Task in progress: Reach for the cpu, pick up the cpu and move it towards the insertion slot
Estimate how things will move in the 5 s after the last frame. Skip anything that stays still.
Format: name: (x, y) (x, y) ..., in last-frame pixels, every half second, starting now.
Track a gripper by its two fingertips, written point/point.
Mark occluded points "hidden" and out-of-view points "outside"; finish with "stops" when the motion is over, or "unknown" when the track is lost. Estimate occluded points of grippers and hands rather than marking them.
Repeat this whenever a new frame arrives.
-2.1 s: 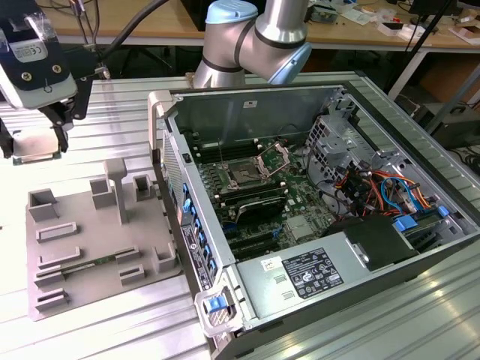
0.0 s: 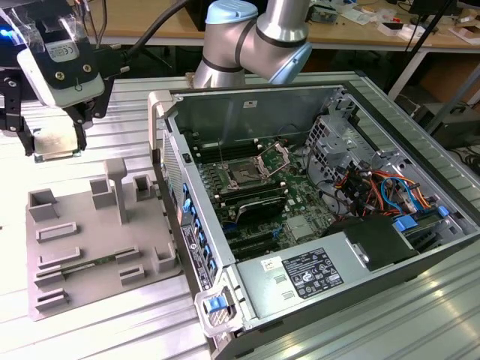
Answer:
silver square CPU: (56, 143) (60, 143) (65, 142) (69, 142) (73, 142) (77, 141) (80, 141) (84, 140) (89, 140) (93, 139) (99, 138)
gripper: (79, 140)/(35, 146) (83, 140)/(39, 146) (87, 140)/(44, 145) (92, 139)/(49, 145) (95, 139)/(52, 145) (98, 139)/(56, 144) (102, 138)/(60, 144) (106, 138)/(64, 143) (110, 137)/(69, 143) (114, 137)/(73, 142) (119, 136)/(79, 142)

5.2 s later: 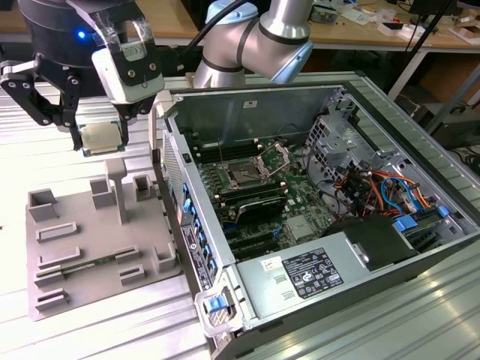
silver square CPU: (101, 138) (105, 138) (109, 137) (114, 137) (118, 137) (121, 136) (124, 136) (127, 136) (130, 136) (133, 135) (136, 135)
gripper: (121, 136)/(81, 142) (125, 136)/(85, 141) (129, 135)/(89, 141) (132, 135)/(94, 140) (136, 135)/(98, 140) (140, 134)/(102, 140) (143, 134)/(105, 139) (146, 134)/(108, 139) (148, 133)/(111, 139) (151, 133)/(114, 138) (154, 133)/(117, 138)

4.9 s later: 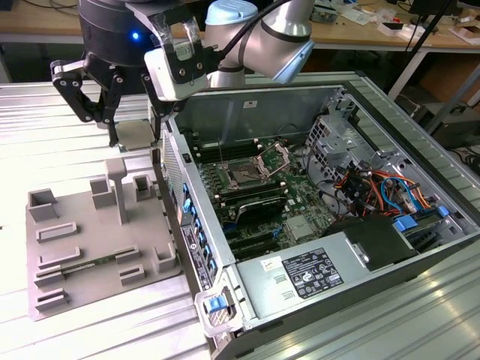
silver square CPU: (135, 135) (139, 135) (144, 134) (148, 134) (153, 133) (155, 133) (158, 133) (161, 132) (164, 132) (167, 131) (171, 131)
gripper: (153, 133)/(116, 138) (158, 133)/(121, 138) (162, 132)/(126, 137) (166, 132)/(130, 137) (169, 132)/(134, 136) (172, 131)/(137, 136) (174, 131)/(140, 136) (177, 131)/(143, 136) (180, 130)/(146, 135) (183, 130)/(149, 135) (187, 130)/(153, 134)

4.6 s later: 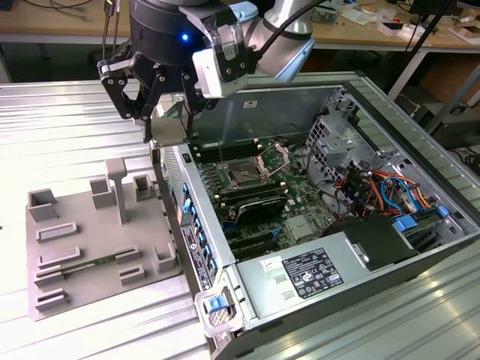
silver square CPU: (168, 131) (172, 131) (176, 130) (180, 130) (183, 130) (186, 130) (190, 129) (197, 128) (208, 128) (212, 127) (216, 127)
gripper: (184, 130)/(150, 135) (187, 130)/(154, 134) (191, 129)/(158, 134) (195, 129)/(162, 134) (198, 129)/(165, 133) (201, 128)/(168, 133) (204, 128)/(172, 133) (211, 128)/(179, 132) (220, 127)/(190, 131) (224, 126)/(193, 131) (227, 126)/(197, 130)

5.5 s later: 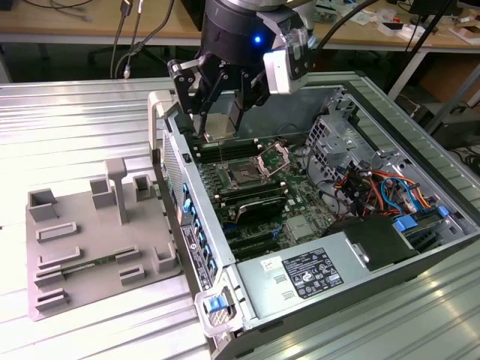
silver square CPU: (220, 127) (223, 126) (226, 126) (229, 125) (231, 125) (233, 125) (235, 125) (237, 125) (240, 124) (242, 124) (244, 124)
gripper: (231, 126)/(201, 130) (234, 125)/(205, 129) (237, 125)/(208, 129) (240, 125)/(211, 129) (243, 124)/(214, 129) (244, 124)/(215, 128) (246, 124)/(217, 128) (248, 124)/(220, 128) (251, 124)/(223, 128) (253, 124)/(225, 128) (255, 123)/(227, 127)

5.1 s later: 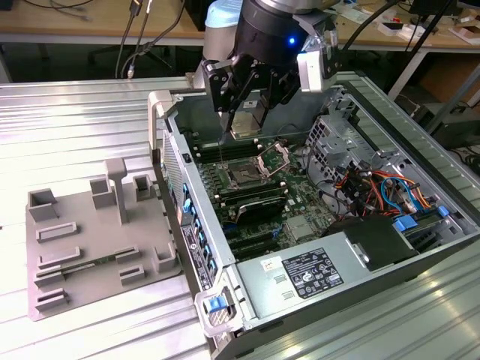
silver square CPU: (245, 124) (248, 124) (251, 124) (253, 125) (256, 126) (259, 127) (261, 128) (264, 129) (266, 130) (269, 131) (270, 131)
gripper: (255, 123)/(228, 127) (257, 123)/(230, 127) (260, 123)/(233, 127) (263, 123)/(237, 127) (266, 125)/(239, 129) (268, 126)/(242, 130) (270, 127)/(245, 131) (272, 128)/(247, 132) (275, 128)/(250, 132) (278, 129)/(253, 133) (279, 129)/(255, 133)

